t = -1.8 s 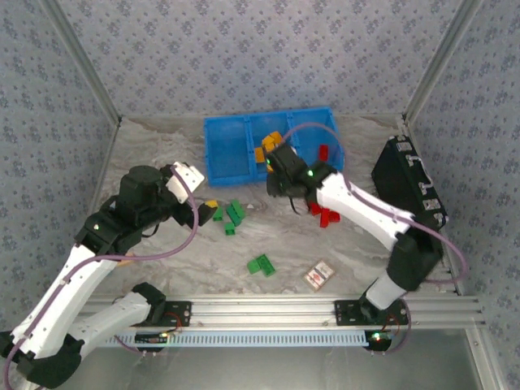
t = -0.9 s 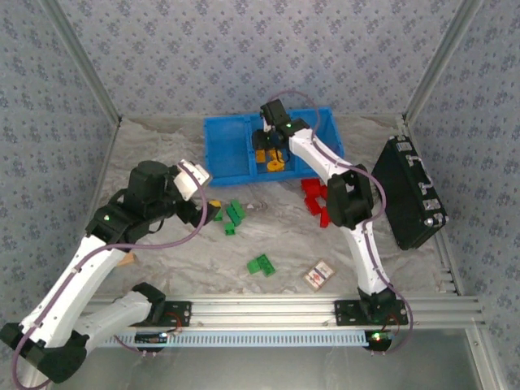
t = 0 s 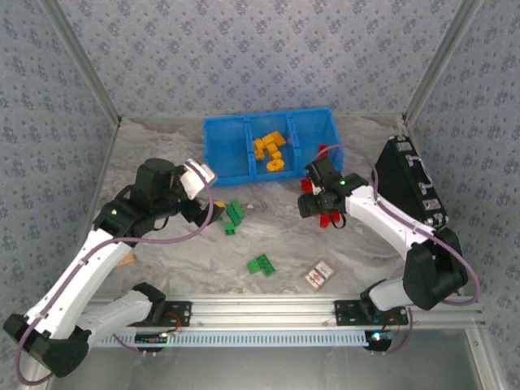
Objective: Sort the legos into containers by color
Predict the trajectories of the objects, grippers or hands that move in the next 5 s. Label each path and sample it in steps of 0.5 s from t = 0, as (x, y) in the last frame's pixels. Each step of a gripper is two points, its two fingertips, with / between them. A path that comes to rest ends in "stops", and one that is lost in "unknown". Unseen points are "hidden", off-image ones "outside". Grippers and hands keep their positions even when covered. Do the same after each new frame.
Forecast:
long red lego brick: hidden (312, 206) (312, 206) (313, 206) (314, 202) hidden (308, 155) stops
robot's left gripper: (199, 178)/(221, 203) (200, 179)/(222, 203) (199, 180)/(221, 205) (201, 181)/(223, 205) (202, 182)/(223, 206) (190, 174)/(216, 193) (195, 208)/(221, 217) (210, 223)/(236, 229) (220, 234)/(236, 236) (223, 231)/(232, 232) (220, 192)/(229, 194)
robot's right gripper: (306, 208)/(328, 203) (304, 206)/(328, 201) (301, 202)/(320, 197) (304, 207)/(319, 203) (309, 206)/(316, 204) (315, 168)/(323, 166) (310, 152)/(322, 151) (306, 147)/(322, 146) (309, 138)/(326, 136) (310, 145)/(328, 143) (305, 154)/(323, 150)

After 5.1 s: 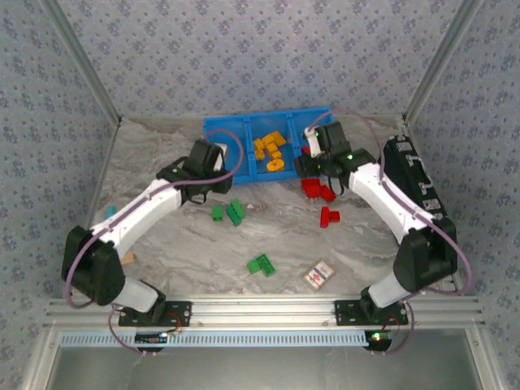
long green lego brick: (266, 265) (266, 265) (266, 265) (266, 265) (264, 265) (257, 259) (246, 226) (236, 184) (226, 150) (226, 150) (225, 155)
robot's left gripper: (218, 179)/(227, 180) (228, 164)/(236, 166) (227, 157)/(240, 159) (224, 134)/(239, 136) (210, 145)/(226, 148) (189, 159)/(206, 163) (175, 178)/(193, 185) (181, 198)/(199, 209) (190, 204)/(206, 216) (211, 221)/(224, 234) (228, 234)/(240, 246)
robot's right gripper: (300, 165)/(317, 160) (274, 233)/(287, 222) (267, 261)/(278, 249) (261, 274)/(271, 261) (262, 276)/(269, 267) (262, 271)/(268, 264) (247, 233)/(253, 227) (226, 177)/(232, 172) (229, 162)/(235, 158) stops

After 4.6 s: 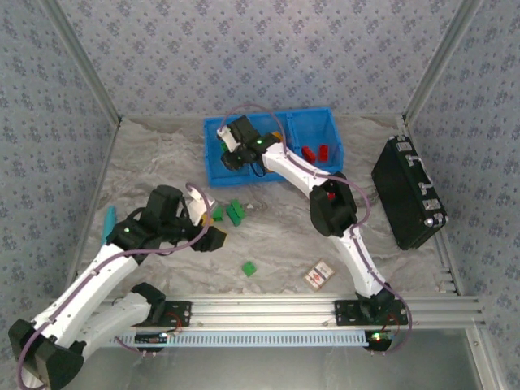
long green lego brick: (226, 150) (225, 156) (228, 171) (228, 171) (228, 171) (228, 171) (228, 171) (228, 171) hidden (228, 171) (226, 173)
small green lego brick: (249, 268) (249, 268) (249, 268) (249, 268) (249, 268) (249, 268) hidden hidden hidden hidden (239, 166)
robot's left gripper: (213, 223)/(227, 235) (229, 236)/(242, 248) (231, 238)/(245, 252) (240, 255)/(253, 272) (241, 261)/(254, 279) (247, 263)/(257, 276) (247, 267)/(254, 276) (247, 252)/(254, 259) (232, 186)/(239, 192) (235, 155)/(242, 161) (227, 155)/(236, 161)
robot's right gripper: (228, 161)/(235, 156) (226, 162)/(235, 156) (225, 164)/(235, 155) (227, 154)/(238, 144) (240, 160)/(251, 149) (246, 158)/(258, 147) (252, 153)/(265, 142) (270, 153)/(285, 142) (297, 171)/(314, 161) (320, 195)/(339, 192) (322, 208)/(340, 210)

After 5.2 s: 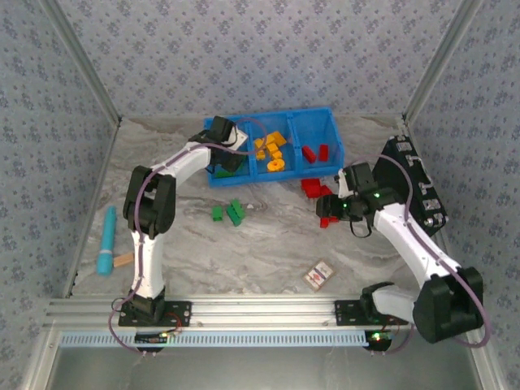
long red lego brick: (324, 217) (324, 217) (324, 217) (323, 216) (319, 205) (318, 176) (319, 160) stops
robot's left gripper: (225, 156)/(235, 163) (224, 151)/(235, 158) (204, 146)/(219, 156) (195, 164)/(211, 174) (182, 166)/(201, 176) (181, 186)/(200, 196) (181, 201)/(202, 211) (185, 209)/(207, 217) (191, 205)/(212, 209) (205, 205)/(225, 208) (209, 207)/(228, 211)
robot's right gripper: (320, 209)/(338, 211) (319, 214)/(333, 215) (318, 216)/(331, 216) (319, 214)/(325, 214) (316, 206)/(321, 205) (316, 168)/(321, 167) (315, 151)/(320, 150) (318, 153)/(324, 152) (313, 152)/(324, 151) (308, 150)/(321, 148) (310, 146)/(324, 144)

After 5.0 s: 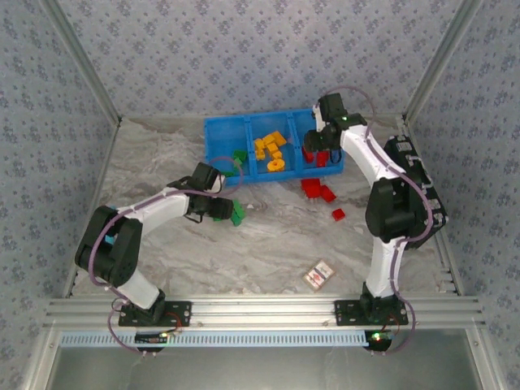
small green lego brick: (217, 213) (217, 213) hidden hidden hidden hidden hidden (223, 154) stops
robot's left gripper: (208, 208)/(227, 211) (207, 209)/(224, 212) (209, 214)/(220, 215) (209, 211)/(217, 212) (216, 159)/(224, 160) (220, 156)/(229, 158) (218, 150)/(230, 153) (209, 140)/(226, 144) (191, 153)/(216, 161) (180, 186)/(209, 191) (189, 221)/(217, 223)
robot's right gripper: (311, 146)/(325, 144) (311, 148)/(326, 146) (311, 147)/(326, 145) (320, 170)/(337, 168) (322, 210)/(339, 209) (323, 217)/(342, 218) (329, 215)/(348, 216) (333, 215)/(348, 215) (336, 214)/(344, 214) (336, 172)/(343, 172) (325, 151)/(333, 150)

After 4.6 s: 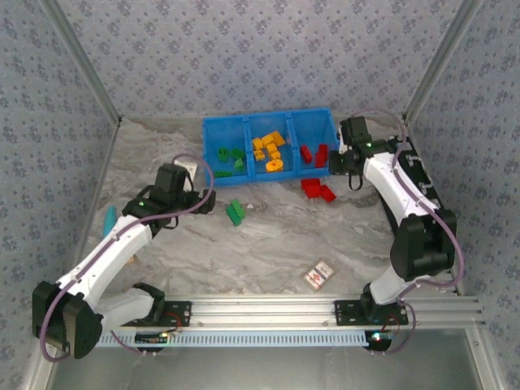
long dark green lego brick: (233, 215) (233, 215) (233, 215) hidden hidden hidden hidden (232, 209) (232, 208) stops
robot's left gripper: (180, 190)/(209, 195) (188, 224)/(217, 225) (190, 228)/(218, 227) (201, 226)/(228, 224) (216, 222)/(243, 220) (217, 222)/(239, 221) (215, 219)/(233, 219) (212, 215)/(226, 215) (213, 215)/(225, 216) (216, 212)/(225, 213) (217, 212)/(224, 212)
robot's right gripper: (335, 167)/(343, 167) (324, 149)/(331, 149) (316, 148)/(325, 147) (313, 148)/(325, 148) (315, 144)/(327, 143) (321, 147)/(333, 146) stops

